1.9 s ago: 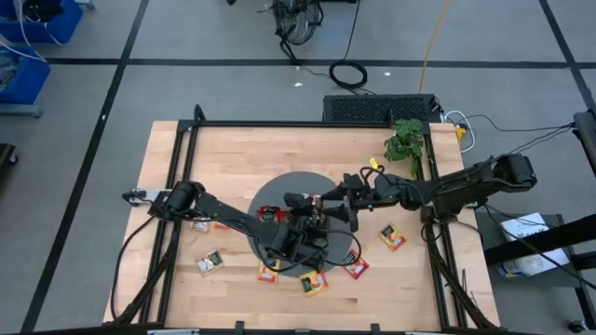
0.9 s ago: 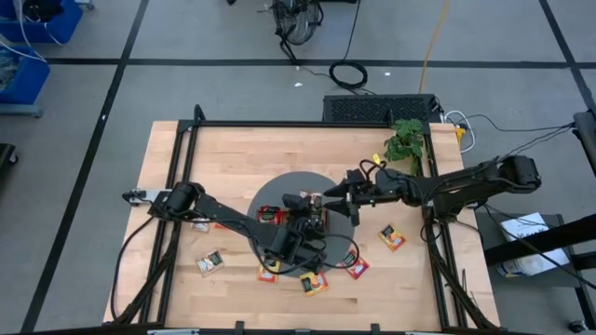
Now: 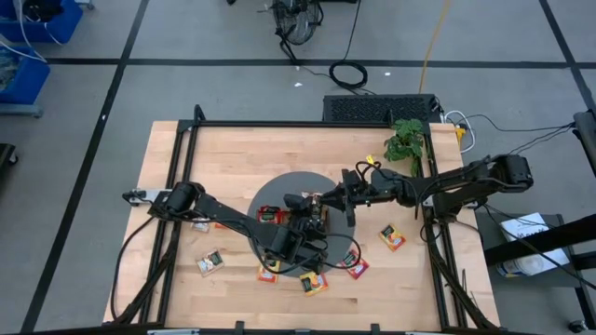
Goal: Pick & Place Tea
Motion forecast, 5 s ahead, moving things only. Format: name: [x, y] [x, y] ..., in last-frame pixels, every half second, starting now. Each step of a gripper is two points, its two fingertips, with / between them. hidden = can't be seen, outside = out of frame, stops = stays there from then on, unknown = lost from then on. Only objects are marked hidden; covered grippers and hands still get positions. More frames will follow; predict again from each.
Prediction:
white tea bag: [312, 200] [312, 201] [314, 201] [320, 208] [318, 215] stops
robot's left gripper: [313, 194]/[313, 196] [309, 190]/[315, 202] [287, 185]/[300, 208] [278, 201]/[277, 232] [268, 203]/[261, 233] stops
robot's right gripper: [318, 199]/[318, 197] [318, 199]/[318, 199] [320, 199]/[320, 199] [326, 206]/[326, 206] [327, 220]/[327, 220] [322, 223]/[322, 223] [322, 221]/[322, 221] [321, 223]/[321, 223] [319, 222]/[317, 214] [309, 222]/[308, 210] [310, 235]/[307, 225]

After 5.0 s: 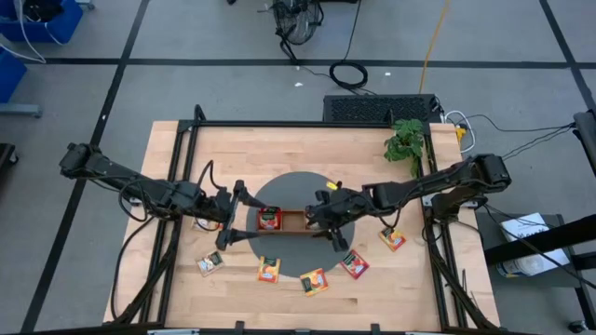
robot's left gripper: [268, 207]/[260, 235] [250, 202]/[254, 225] [201, 215]/[221, 227] [186, 223]/[210, 229] [195, 223]/[204, 225] [192, 230]/[192, 230] [203, 236]/[203, 236] [231, 247]/[232, 248] [225, 244]/[234, 252] [233, 235]/[246, 247] [237, 240]/[250, 250]
robot's right gripper: [310, 235]/[307, 225] [325, 224]/[322, 213] [348, 211]/[347, 200] stops

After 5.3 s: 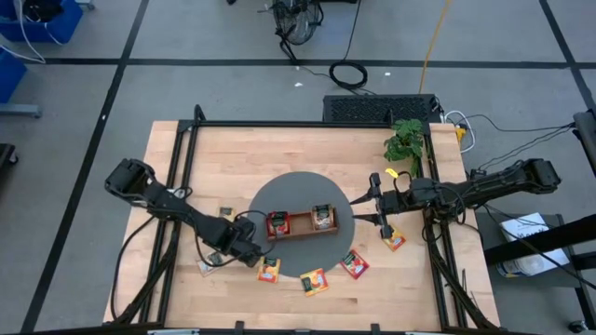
robot's left gripper: [238, 243]/[250, 252] [238, 249]/[244, 254] [240, 255]/[240, 256] [251, 264]/[257, 273] [244, 266]/[252, 277] [236, 257]/[242, 271] [236, 257]/[242, 271] [237, 250]/[246, 268] [240, 248]/[248, 268] [245, 254]/[254, 273] [238, 252]/[248, 270]

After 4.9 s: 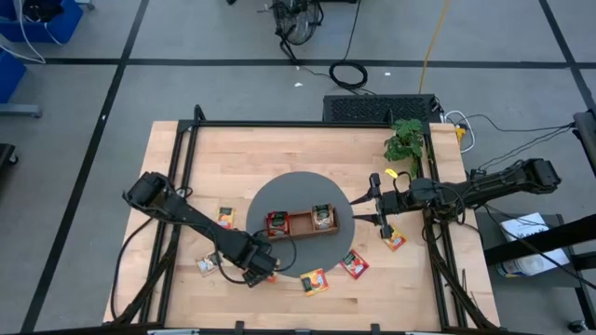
white tea bag: hidden hidden hidden [226, 230] hidden hidden hidden hidden hidden [321, 216] [321, 216]
robot's left gripper: [239, 251]/[249, 270] [239, 256]/[249, 273] [236, 264]/[239, 270] [241, 257]/[242, 259] [265, 218]/[265, 220] [272, 205]/[273, 207] [282, 208]/[282, 210] [285, 208]/[285, 210] [285, 206]/[289, 222] [275, 204]/[279, 231] [274, 203]/[277, 232]
robot's right gripper: [351, 214]/[349, 204] [351, 215]/[349, 204] [351, 215]/[349, 204] [350, 215]/[347, 204] [319, 219]/[317, 208] [296, 224]/[292, 208] [286, 222]/[282, 208] [284, 218]/[282, 210] [285, 217]/[285, 217] [316, 216]/[316, 216] [323, 225]/[323, 225]

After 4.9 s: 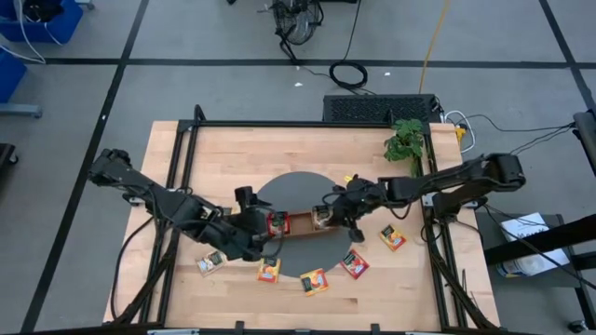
robot's left gripper: [274, 205]/[277, 233] [273, 204]/[277, 231] [273, 204]/[276, 231] [271, 203]/[275, 230] [270, 203]/[274, 230] [271, 201]/[275, 228] [271, 201]/[275, 228] [268, 203]/[274, 230] [223, 237]/[234, 257] [202, 257]/[217, 272] [200, 253]/[213, 268]
robot's right gripper: [325, 225]/[325, 225] [321, 225]/[321, 225] [322, 219]/[322, 219] [322, 224]/[320, 215] [321, 230]/[319, 225] [322, 224]/[322, 224] [322, 220]/[322, 220] [321, 224]/[321, 224] [344, 223]/[344, 223] [350, 222]/[350, 222] [350, 222]/[350, 222]

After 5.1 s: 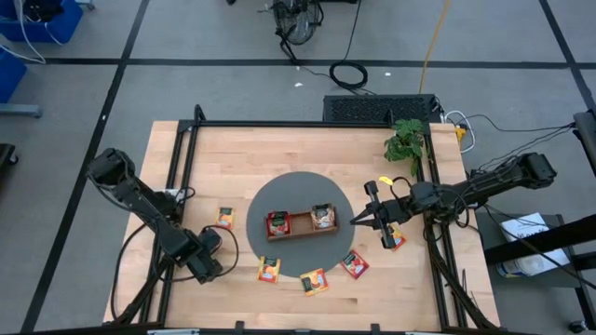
white tea bag: hidden hidden hidden [274, 215] [278, 196] [286, 186] [297, 190] [300, 188] stops
robot's left gripper: [200, 252]/[214, 268] [207, 257]/[209, 259] [236, 245]/[236, 246] [268, 216]/[268, 216] [278, 187]/[278, 187] [283, 175]/[283, 175] [295, 179]/[295, 180] [299, 178]/[299, 178] [303, 180]/[303, 181] [294, 176]/[304, 187] [281, 206]/[295, 231]
robot's right gripper: [350, 222]/[350, 222] [350, 222]/[350, 222] [341, 220]/[341, 220] [315, 233]/[313, 224] [304, 206]/[302, 198] [305, 201]/[302, 193] [305, 193]/[302, 185] [306, 194]/[303, 186] [304, 189]/[304, 189] [304, 194]/[304, 194] [315, 193]/[315, 193]

